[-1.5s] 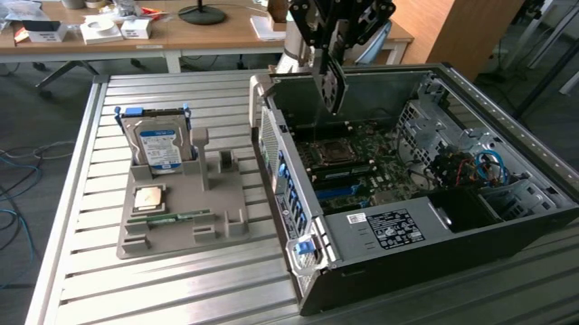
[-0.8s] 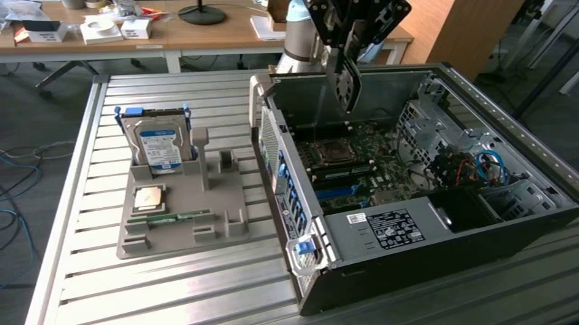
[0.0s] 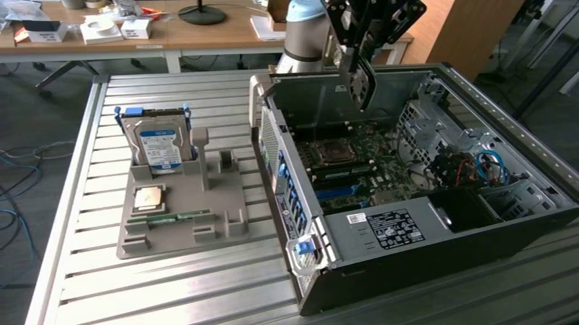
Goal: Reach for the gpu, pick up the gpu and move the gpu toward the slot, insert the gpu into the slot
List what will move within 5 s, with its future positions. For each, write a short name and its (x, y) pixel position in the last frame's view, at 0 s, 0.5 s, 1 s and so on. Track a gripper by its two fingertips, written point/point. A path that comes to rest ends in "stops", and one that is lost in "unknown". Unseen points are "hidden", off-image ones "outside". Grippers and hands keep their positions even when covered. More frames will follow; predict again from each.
graphics card: (356, 74) (364, 73) (371, 73) (378, 72) (385, 72) (388, 71) (390, 71) (391, 71) (393, 71) stops
gripper: (359, 68)/(348, 68) (367, 67)/(357, 68) (375, 66)/(364, 67) (383, 66)/(372, 66) (391, 65)/(381, 65) (395, 65)/(385, 65) (395, 65)/(385, 65) (396, 65)/(386, 65) (398, 64)/(388, 65) stops

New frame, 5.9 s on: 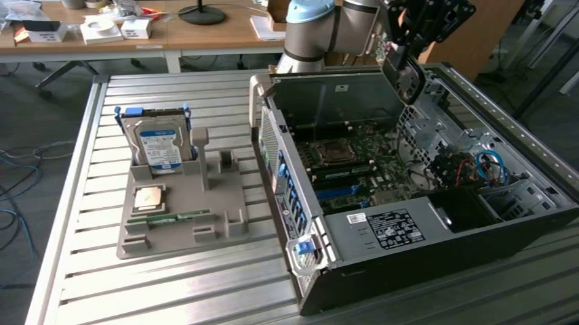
graphics card: (400, 70) (402, 69) (404, 69) (406, 68) (410, 68) (410, 68) (408, 72) (405, 77) (408, 78) (410, 80) (412, 81)
gripper: (406, 64)/(396, 64) (408, 64)/(398, 64) (410, 64)/(400, 64) (412, 64)/(402, 64) (417, 63)/(407, 64) (417, 63)/(408, 64) (416, 67)/(406, 67) (414, 72)/(404, 73) (412, 76)/(403, 77) (417, 77)/(408, 77) (420, 80)/(411, 81)

